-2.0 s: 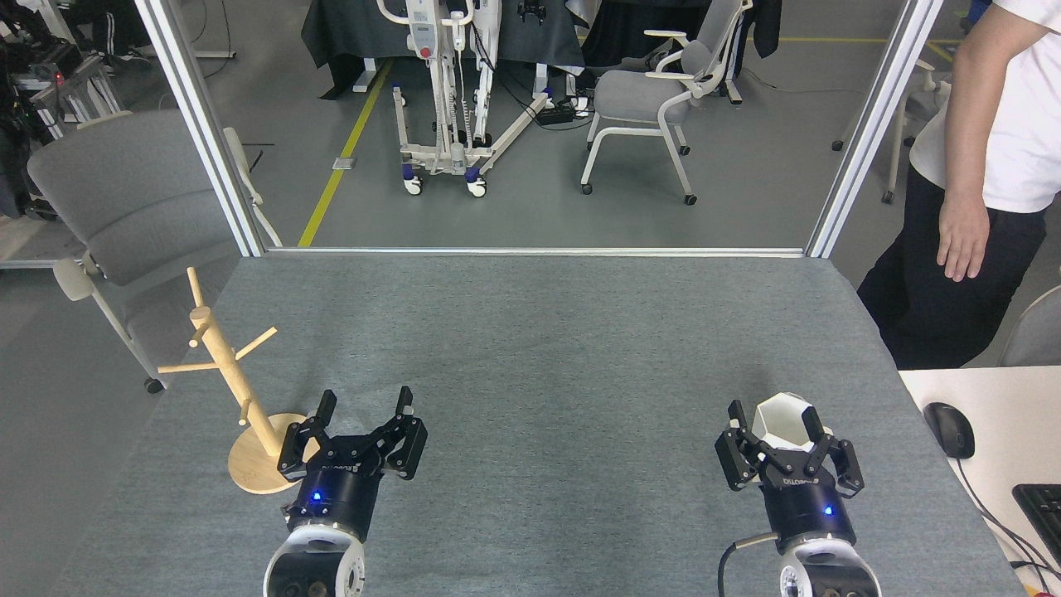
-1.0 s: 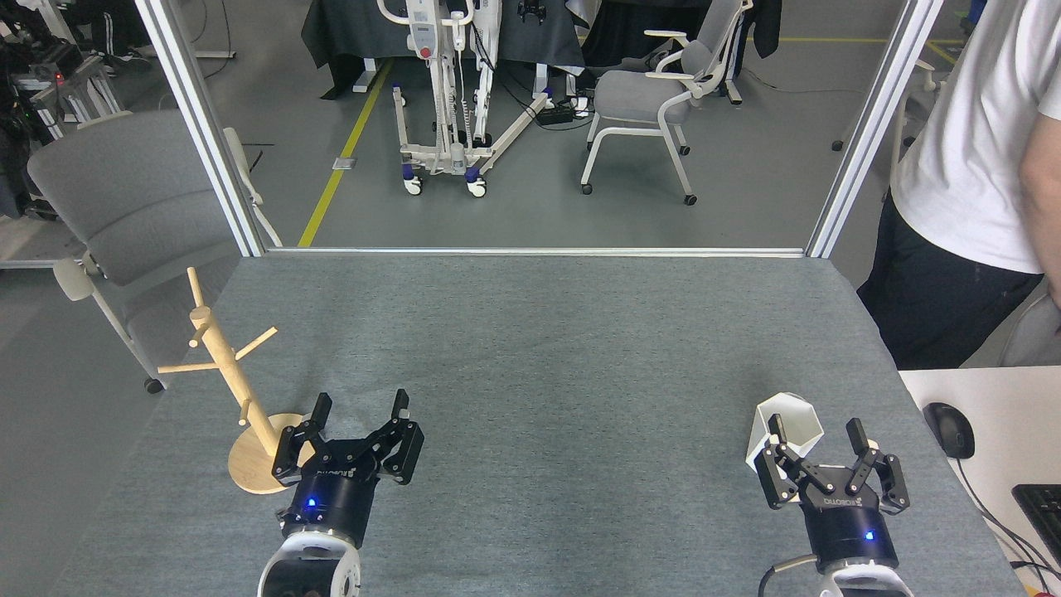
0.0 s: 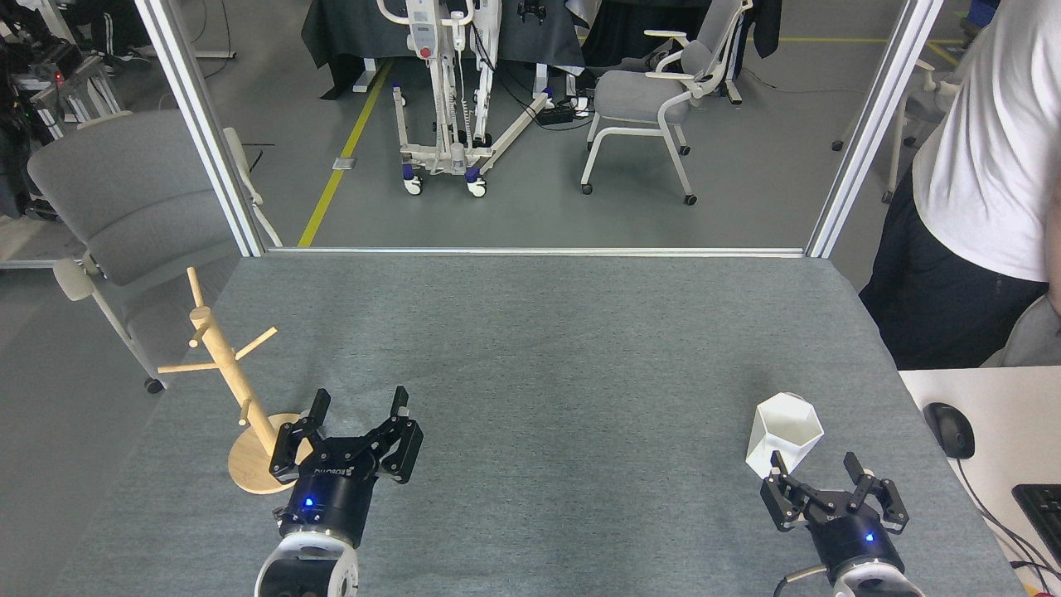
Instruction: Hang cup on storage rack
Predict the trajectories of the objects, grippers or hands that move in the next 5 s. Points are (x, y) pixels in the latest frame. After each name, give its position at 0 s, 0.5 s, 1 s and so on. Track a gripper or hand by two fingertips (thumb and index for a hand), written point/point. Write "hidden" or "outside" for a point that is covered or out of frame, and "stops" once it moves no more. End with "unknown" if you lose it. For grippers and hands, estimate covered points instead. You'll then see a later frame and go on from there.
white hexagonal cup: (782, 434) (782, 434) (782, 434) (782, 434) (781, 434) (781, 416) (810, 341) (762, 309) (670, 334) (620, 360) (598, 376)
human hand: outside outside outside outside (955, 113)/(953, 123) outside (594, 55)/(595, 66) outside (370, 48)/(378, 61) (339, 25)/(344, 35) outside
robot's left gripper: (318, 387)/(389, 383) (317, 392)/(389, 388) (316, 394)/(388, 389) (315, 392)/(387, 388) (317, 398)/(389, 393) (340, 405)/(411, 404) (356, 413)/(427, 416) (476, 422)/(544, 455) (540, 377)/(604, 418) (575, 374)/(635, 419) (569, 368)/(627, 410)
robot's right gripper: (843, 457)/(776, 459) (838, 445)/(772, 445) (825, 432)/(760, 433) (813, 427)/(750, 428) (810, 419)/(750, 419) (784, 418)/(752, 421) (814, 337)/(783, 337) (782, 281)/(747, 275) (680, 319)/(647, 313) (630, 345)/(601, 342) (607, 360)/(579, 358)

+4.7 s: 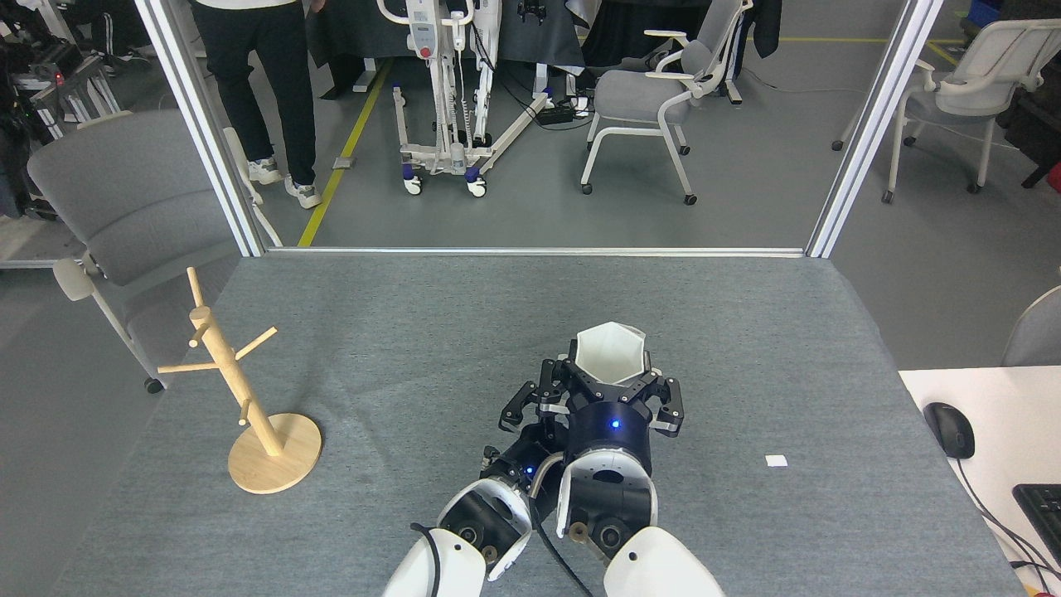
white hexagonal cup: (608, 366) (589, 385) (587, 394) (583, 399) (560, 415) (429, 477) (201, 515) (89, 467) (93, 410) (149, 394) (170, 397)
robot's left gripper: (573, 372)/(632, 416) (580, 369)/(607, 387) (594, 391)/(594, 391) (586, 383)/(586, 383) (579, 414)/(579, 414) (445, 474)/(445, 474) (199, 511)/(199, 511) (75, 453)/(75, 453) (92, 402)/(92, 402) (136, 388)/(136, 388) (144, 392)/(171, 396)
robot's right gripper: (618, 351)/(591, 348) (596, 373)/(569, 371) (616, 400)/(541, 393) (607, 360)/(529, 358) (674, 279)/(594, 269) (785, 351)/(719, 359) (797, 412)/(729, 420) (806, 416)/(737, 422) stops

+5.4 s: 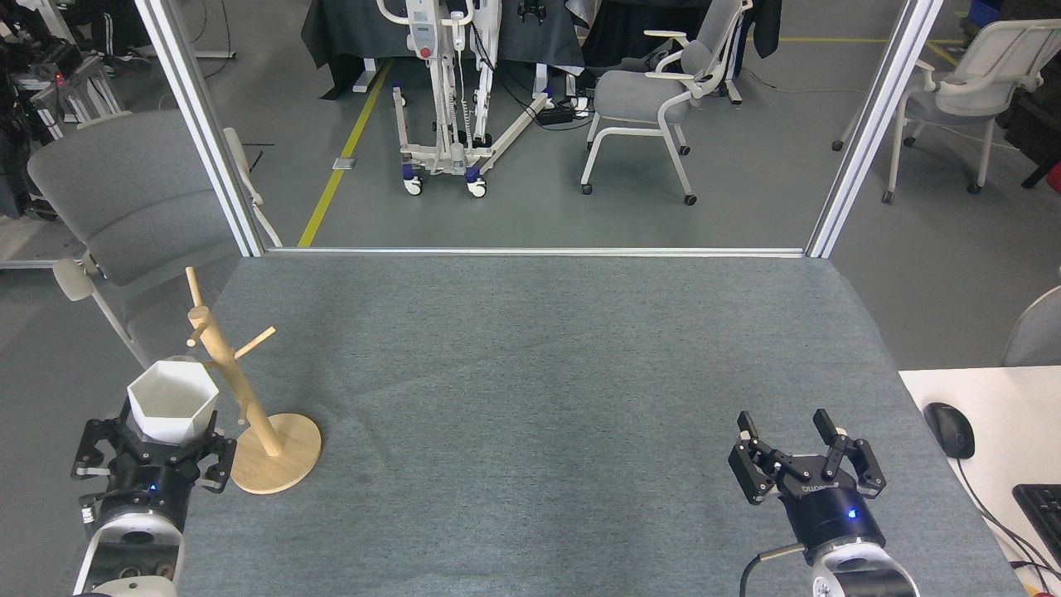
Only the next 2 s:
white hexagonal cup: (176, 403) (197, 413) stops
robot's left gripper: (120, 397)/(203, 408) (145, 441)/(224, 450) (222, 467)/(294, 474) (368, 373)/(438, 380) (368, 370)/(441, 376)
robot's right gripper: (813, 414)/(743, 420) (818, 414)/(747, 419) (828, 406)/(757, 410) (836, 401)/(763, 403) (826, 404)/(755, 405)

